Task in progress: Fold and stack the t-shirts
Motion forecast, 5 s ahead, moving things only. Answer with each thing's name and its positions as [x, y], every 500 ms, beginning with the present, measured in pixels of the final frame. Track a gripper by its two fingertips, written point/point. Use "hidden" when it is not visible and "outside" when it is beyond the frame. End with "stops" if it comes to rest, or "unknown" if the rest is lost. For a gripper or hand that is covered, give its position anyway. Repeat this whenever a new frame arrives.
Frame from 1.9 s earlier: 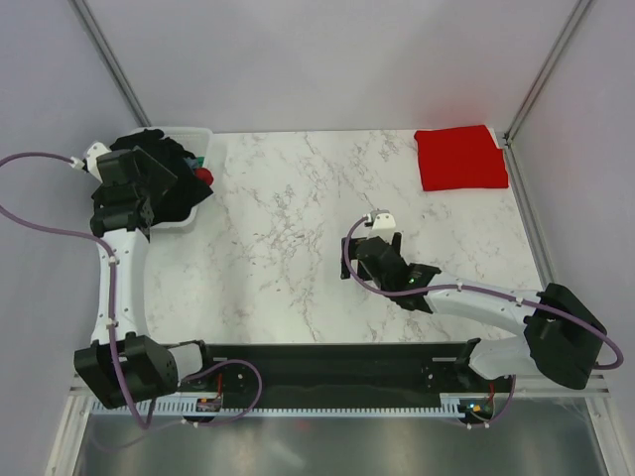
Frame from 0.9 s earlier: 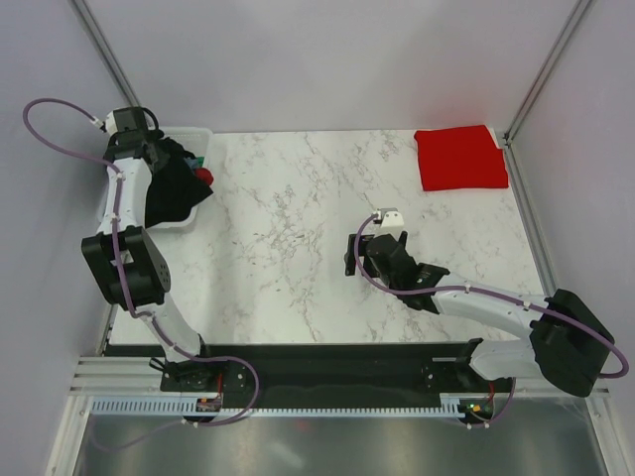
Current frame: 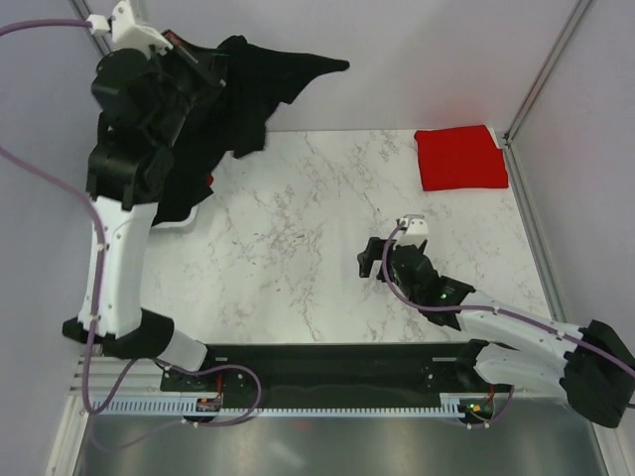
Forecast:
black t-shirt with blue star: [216, 114] [315, 246] [335, 274] [335, 274] [335, 274] [337, 274] [342, 278] [346, 283] stops
robot's left gripper: [226, 52]/[226, 52] [258, 236]/[283, 224] [239, 260]/[263, 249] [209, 276]/[236, 266] stops
robot's right gripper: [359, 255]/[390, 255] [423, 236]/[449, 237] [367, 303]/[396, 298] [300, 326]/[326, 311] [287, 320]/[300, 312] [303, 314]/[303, 314] [382, 255]/[382, 255] [403, 289]/[435, 296] [369, 315]/[387, 314] [367, 322]/[379, 321] [376, 324]/[377, 323]

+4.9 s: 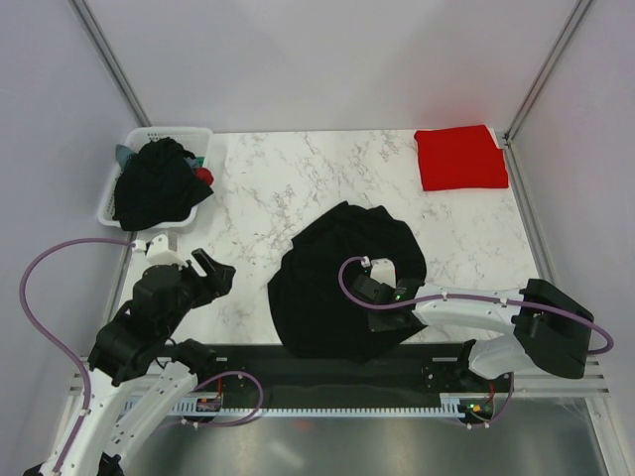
robot's left gripper: [207, 277]/[232, 267] [207, 277]/[232, 267] [253, 262]/[279, 256] [306, 220]/[329, 218] [318, 230]/[318, 230] [238, 261]/[238, 261] [227, 299]/[238, 287] [269, 253]/[280, 247] [290, 229]/[302, 225] [302, 228]/[309, 226] [301, 218]/[301, 218]
robot's right gripper: [375, 324]/[378, 323] [386, 314]/[386, 314] [447, 266]/[447, 266] [454, 270]/[454, 270] [451, 273]/[451, 273] [460, 232]/[460, 232] [489, 227]/[489, 227] [451, 249]/[451, 249] [447, 250]/[447, 250] [446, 255]/[446, 255] [445, 256]/[445, 256]

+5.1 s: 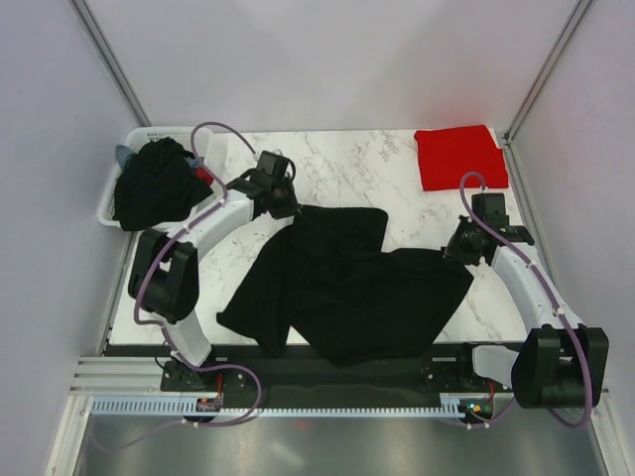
black t-shirt with blue star: [347, 286] [344, 265] [338, 267] [312, 317] [319, 283] [356, 289] [366, 287] [367, 286] [358, 266] [356, 259] [356, 257]
robot's left gripper: [299, 212]/[299, 212] [240, 163]/[240, 163] [141, 177]/[141, 177] [45, 229]/[45, 229] [135, 101]/[135, 101] [261, 164]/[282, 157] [247, 162]/[271, 155] [286, 220]/[306, 216] [271, 204]/[287, 195] [248, 206]/[265, 196] [260, 269]/[280, 262]
robot's right gripper: [445, 256]/[445, 256] [463, 202]/[463, 202] [531, 191]/[531, 191] outside [566, 156]/[566, 156] [451, 185]/[483, 199] [443, 203]/[475, 218] [426, 237]/[455, 249] [412, 204]/[439, 213] [407, 207]/[435, 215] [410, 265]/[441, 275]

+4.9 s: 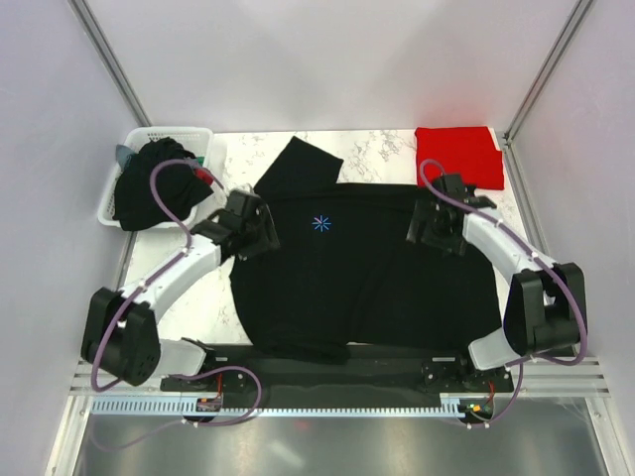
black t-shirt with blue star: [357, 259] [351, 250] [345, 242] [342, 238] [342, 238] [342, 238] [343, 235] [344, 232] [345, 225] [346, 218] [346, 214]
robot's left gripper: [259, 249]/[279, 242] [266, 269]/[285, 262] [260, 236]/[278, 227] [253, 279]/[272, 270] [255, 335]/[274, 326] [267, 326]/[267, 326] [258, 296]/[258, 296] [234, 297]/[234, 297] [247, 267]/[247, 267] [257, 200]/[257, 200] [260, 183]/[276, 179]
robot's right gripper: [411, 244]/[442, 254] [409, 268]/[440, 277] [405, 230]/[434, 237] [436, 239]/[467, 254] [465, 276]/[486, 304] [463, 289]/[471, 301] [468, 287]/[468, 287] [491, 273]/[491, 273] [490, 274]/[490, 274] [489, 242]/[489, 242] [467, 224]/[483, 250]

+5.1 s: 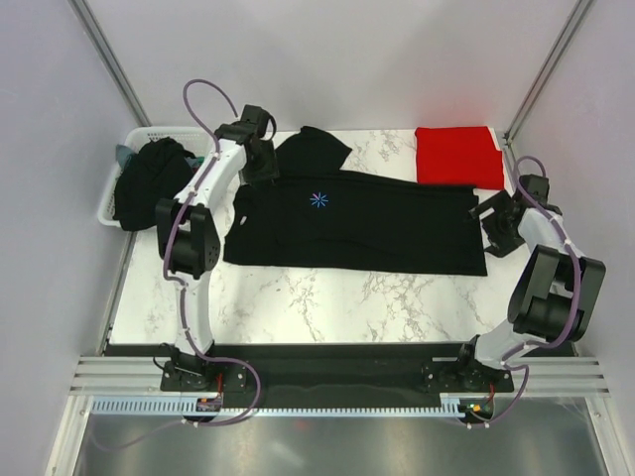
black t-shirt with blue star: [346, 214] [346, 214] [346, 214] [345, 213] [342, 225] [340, 240] stops
robot's left gripper: [256, 188]/[274, 184] [235, 249]/[253, 241] [234, 267]/[253, 255] [240, 247]/[240, 247] [222, 262]/[224, 260] [214, 272]/[236, 248] [239, 183]/[265, 170] [261, 149]/[284, 140] [277, 147]/[289, 138] [291, 144]/[291, 144] [286, 149]/[301, 138]
robot's right gripper: [468, 221]/[485, 248] [462, 253]/[479, 276] [461, 256]/[474, 274] [466, 257]/[466, 257] [477, 261]/[477, 261] [464, 250]/[484, 277] [382, 258]/[409, 266] [376, 245]/[402, 252] stops

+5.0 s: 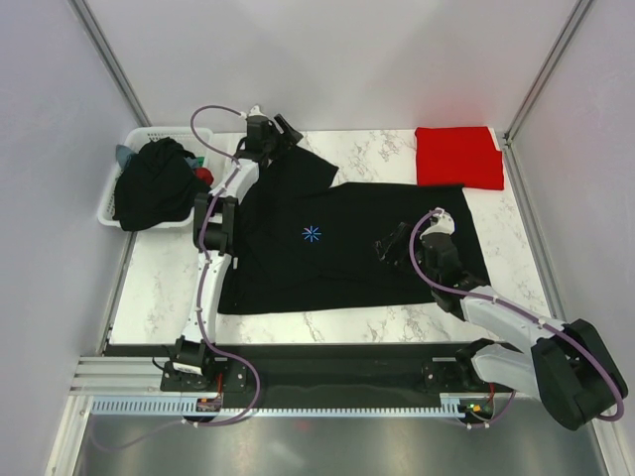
robot's left gripper: [287, 149]/[302, 137] [310, 156]/[319, 150] [324, 162]/[325, 161] [301, 142]/[326, 142] [298, 160]/[324, 163] [309, 173]/[311, 174] [300, 180]/[300, 180] [295, 183]/[295, 183] [299, 194]/[299, 194] stops
robot's right gripper: [377, 244]/[401, 253] [378, 243]/[402, 252] [379, 241]/[403, 251] [380, 242]/[403, 252] [378, 243]/[401, 253] [378, 244]/[401, 254] [392, 214]/[416, 227] [439, 184]/[457, 196] [462, 182]/[475, 192] [460, 184]/[469, 191] [461, 185]/[461, 185]

